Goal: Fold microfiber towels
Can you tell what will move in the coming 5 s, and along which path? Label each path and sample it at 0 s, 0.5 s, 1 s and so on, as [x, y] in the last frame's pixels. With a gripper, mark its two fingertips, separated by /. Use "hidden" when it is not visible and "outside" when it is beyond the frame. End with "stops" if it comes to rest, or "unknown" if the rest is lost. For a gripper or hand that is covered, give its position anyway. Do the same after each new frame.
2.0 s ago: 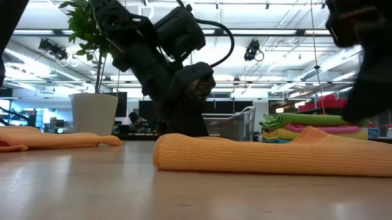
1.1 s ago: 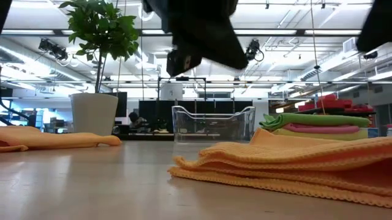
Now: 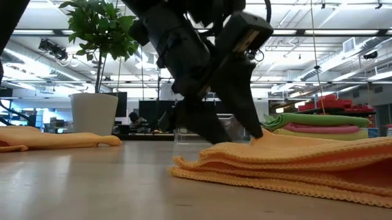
orange microfiber towel: [302, 165] [316, 166] [317, 166] [313, 161] [300, 164] [288, 158] [269, 157] [282, 160] [294, 162] [304, 166] [303, 170]
robot's left gripper: [234, 151]/[258, 135] [251, 155]/[273, 139] [258, 151]/[270, 143] [265, 121]/[266, 120] [245, 134]/[247, 133] [216, 127]/[218, 126] [237, 121]/[238, 120] [211, 140]/[212, 139] [202, 127]/[217, 118] [262, 149]/[285, 136] [255, 153]/[266, 148]
robot's right gripper: outside outside outside outside outside outside [361, 66]/[362, 67] [310, 132]/[310, 132] [342, 129]/[342, 130] [340, 138]/[340, 138] outside

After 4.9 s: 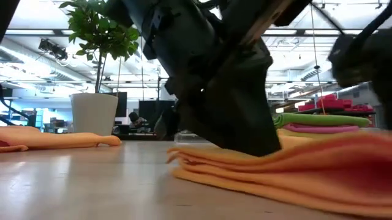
orange microfiber towel: [306, 172] [288, 164] [285, 166] [274, 161] [269, 158] [270, 158] [272, 158] [276, 156] [312, 100] [308, 75] [322, 100]
robot's left gripper: [262, 170]/[275, 165] [230, 106]/[238, 98] [217, 171]/[225, 170] [189, 109]/[192, 107] [160, 117]/[170, 110] [156, 145]/[173, 131] [174, 168]/[197, 152] [192, 157]/[194, 156] [261, 72]/[262, 71] [267, 53]/[268, 52] [283, 84]/[284, 84]
robot's right gripper: outside [319, 106]/[319, 106] [291, 142]/[292, 142] [318, 137]/[318, 137] [367, 102]/[379, 117] [339, 124]/[369, 150] [300, 143]/[327, 169] [303, 158]/[304, 159] [311, 87]/[311, 87] [318, 68]/[318, 68] [331, 94]/[331, 94]

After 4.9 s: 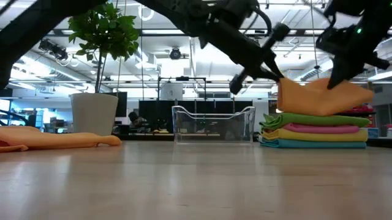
orange microfiber towel: [323, 98] [320, 109] [320, 115] stops
robot's left gripper: [283, 78]/[283, 78] [270, 99]/[274, 96] [280, 85]/[290, 75] [286, 89]/[291, 91] [280, 92]/[281, 96] [283, 105]/[285, 109] [283, 113]/[284, 118] [285, 110]/[285, 110] [284, 108]/[284, 109] [275, 106]/[279, 111] [223, 73]/[228, 72]
robot's right gripper: [330, 87]/[331, 87] [325, 105]/[328, 105] [316, 93]/[326, 92] [314, 78]/[324, 80] [314, 76]/[326, 79] [314, 76]/[326, 79] [314, 76]/[326, 79] [314, 76]/[326, 79] [315, 76]/[326, 79] [315, 76]/[326, 79] [309, 70]/[318, 74]

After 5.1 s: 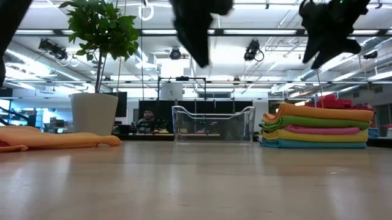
orange microfiber towel: [40, 139] [40, 139] [38, 139] [34, 139] [142, 93] [300, 101] [267, 147] [258, 155] [255, 155] [259, 149] [265, 140]
robot's left gripper: [206, 69]/[209, 67] [117, 112]/[118, 111] [108, 135]/[108, 131] [91, 141]/[90, 140] [204, 1]/[204, 0] outside [140, 115]/[141, 110] [114, 112]/[111, 85] [85, 107]/[81, 84] [107, 95]/[111, 83] [111, 103]/[116, 93]
robot's right gripper: [304, 64]/[313, 70] [309, 38]/[316, 52] [295, 59]/[310, 75] [295, 47]/[310, 66] [323, 36]/[328, 57] outside/[363, 25] [299, 89]/[310, 97] [279, 138]/[291, 140] [276, 152]/[286, 151] [269, 122]/[269, 122] [263, 57]/[263, 57]

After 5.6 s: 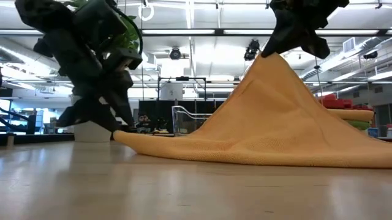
orange microfiber towel: [273, 130] [273, 131] [274, 132] [258, 112] [239, 87] [205, 31] [186, 43] [155, 74] [174, 143] [123, 165] [125, 172]
robot's left gripper: [124, 134]/[134, 125] [112, 144]/[132, 127] [133, 139]/[143, 128] [153, 5]/[152, 3] outside outside outside outside [68, 13]/[68, 12] [25, 65]/[24, 64] [17, 73]/[14, 73]
robot's right gripper: [264, 56]/[264, 56] [268, 60]/[268, 60] [268, 62]/[268, 62] [290, 65]/[290, 65] [276, 43]/[276, 43] outside outside outside [233, 70]/[233, 70] [220, 77]/[228, 81] outside/[252, 25]

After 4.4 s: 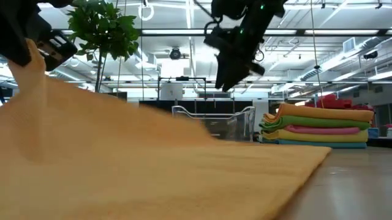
orange microfiber towel: [123, 164] [125, 171] [122, 170] [124, 162] [132, 152] [140, 142] [139, 142] [151, 131] [205, 89] [218, 124] [224, 144]
robot's left gripper: [36, 65]/[35, 64] [16, 73]/[14, 73] [8, 71]/[5, 70] outside [60, 52]/[59, 52] [59, 86]/[58, 85] [57, 85]/[57, 85] [61, 78]/[60, 77] outside [121, 38]/[121, 37] [152, 103]/[153, 103]
robot's right gripper: [217, 88]/[223, 91] [237, 6]/[243, 28] [265, 131]/[275, 139] [253, 156]/[253, 156] [243, 103]/[243, 104] [300, 133]/[285, 133] [281, 165]/[260, 157] [306, 175]/[305, 174] outside [340, 58]/[340, 58] [296, 121]/[296, 121]

